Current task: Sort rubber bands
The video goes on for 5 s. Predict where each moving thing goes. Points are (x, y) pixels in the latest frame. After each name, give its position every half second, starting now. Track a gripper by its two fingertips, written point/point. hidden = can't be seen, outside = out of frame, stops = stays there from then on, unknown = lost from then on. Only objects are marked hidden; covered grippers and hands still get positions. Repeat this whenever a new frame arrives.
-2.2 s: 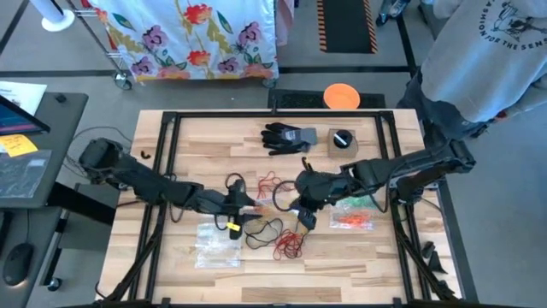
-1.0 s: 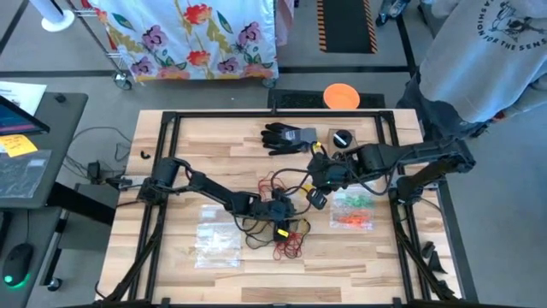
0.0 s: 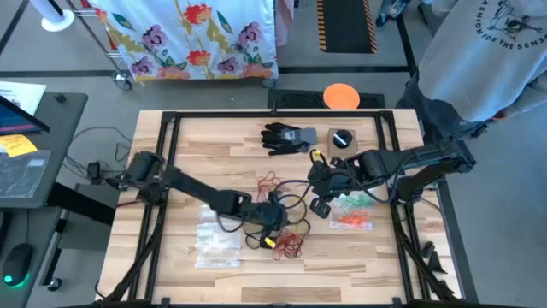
clear bag with yellow rubber bands: (296, 197) (287, 187) (285, 187) (286, 191) (285, 194) (279, 194) stops
yellow rubber band: (292, 227) (286, 225) (289, 209) (290, 195) (283, 188) (276, 182) (278, 179) (278, 176) (277, 169) (277, 169) (277, 176)
robot's left gripper: (290, 224)/(290, 224) (283, 217)/(283, 217) (290, 202)/(290, 202) (291, 182)/(291, 182) (280, 176)/(280, 176) (277, 171)/(277, 171) (278, 165)/(278, 165) (278, 164)/(278, 164) (277, 152)/(277, 152) (279, 155)/(279, 155) (278, 162)/(278, 162)
robot's right gripper: (313, 191)/(313, 190) (303, 186)/(303, 185) (303, 188)/(303, 187) (305, 192)/(306, 192) (298, 195)/(299, 195) (290, 189)/(291, 188) stops

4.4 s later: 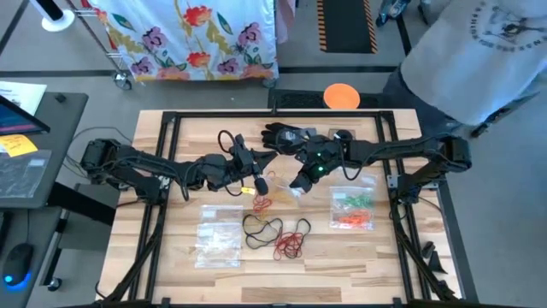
yellow rubber band: (277, 168) (277, 174) (278, 181) (278, 187) (279, 187) (279, 183) (279, 179) stops
robot's left gripper: (278, 153)/(278, 153) (278, 159)/(278, 159) (279, 175)/(279, 175) (277, 178)/(277, 178) (279, 182)/(279, 182) (280, 179)/(280, 179) (279, 168)/(279, 168) (281, 164)/(281, 164) stops

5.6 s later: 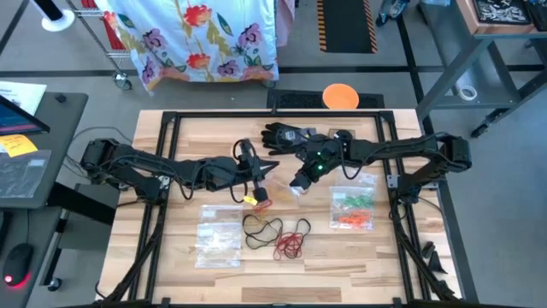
robot's left gripper: (279, 162)/(279, 162) (281, 167)/(281, 167) (278, 160)/(280, 167) (276, 162)/(278, 171) (264, 162)/(267, 170) (251, 171)/(255, 178) (252, 175)/(255, 181) (256, 199)/(256, 206) (254, 215)/(253, 222) (253, 202)/(254, 209) (254, 211)/(256, 217)

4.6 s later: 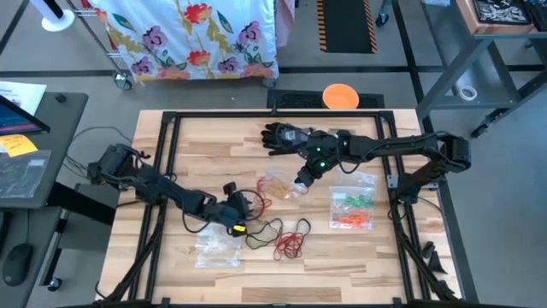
yellow rubber band: (259, 217) (259, 217) (259, 217) (259, 217) (259, 217) (259, 217) (260, 217) (261, 216) (260, 216) (262, 207) (271, 185)
empty clear zip bag: (218, 246) (218, 246) (218, 246) (218, 246) (212, 244) (207, 242) stops
robot's left gripper: (252, 204)/(254, 210) (255, 212)/(256, 218) (256, 219)/(257, 225) (257, 215)/(257, 217) (247, 198)/(247, 198) (252, 207)/(252, 208) (256, 204)/(257, 212) (254, 211)/(255, 218) (255, 209)/(255, 209) (254, 207)/(254, 207) (264, 171)/(264, 171)

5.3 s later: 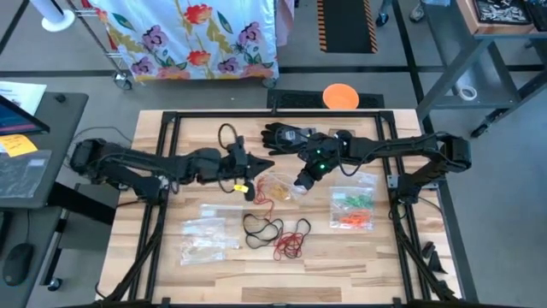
yellow rubber band: (277, 172) (283, 173) (285, 184) (284, 190) (283, 189) (282, 184) (282, 179) (282, 180) (284, 184) stops
robot's left gripper: (273, 163)/(273, 163) (282, 159)/(282, 159) (282, 180)/(282, 180) (280, 182)/(280, 182) (281, 187)/(281, 187) (280, 165)/(280, 165) (281, 174)/(281, 174) (279, 171)/(279, 171) (284, 179)/(284, 179) (283, 176)/(283, 179) (269, 166)/(270, 172)

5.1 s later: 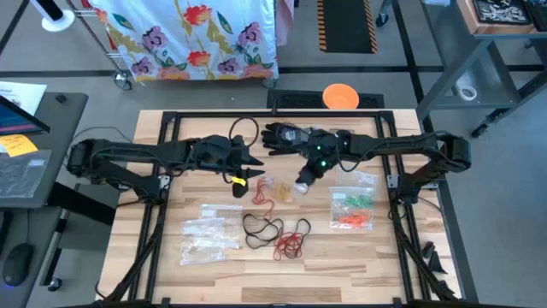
clear bag with yellow rubber bands: (285, 188) (286, 188) (297, 189) (280, 191) (263, 192) (263, 192) (263, 192) (263, 192) (264, 189) (261, 184) (257, 178)
yellow rubber band: (281, 192) (282, 192) (291, 196) (278, 189) (266, 183) (266, 183) (266, 183) (266, 183) (267, 180) (265, 177) (262, 175)
yellow rubber band: (284, 188) (285, 190) (292, 194) (280, 189) (268, 183) (268, 183) (268, 183) (268, 183) (268, 180) (266, 177) (264, 175)
robot's left gripper: (265, 165)/(266, 172) (251, 166)/(252, 173) (244, 195)/(244, 202) (245, 202)/(246, 209) (246, 201)/(246, 207) (245, 203)/(245, 210) (245, 202)/(246, 208) (253, 206)/(253, 213) (248, 200)/(248, 206) (255, 198)/(255, 198) (227, 176)/(227, 176)
robot's right gripper: (296, 183)/(296, 183) (298, 184)/(298, 183) (307, 182)/(307, 181) (289, 170)/(289, 170) (278, 184)/(278, 183) (279, 180)/(279, 180) (276, 173)/(276, 172) (277, 159)/(277, 159) (279, 159)/(278, 158) (285, 155)/(285, 155) (319, 156)/(319, 155)

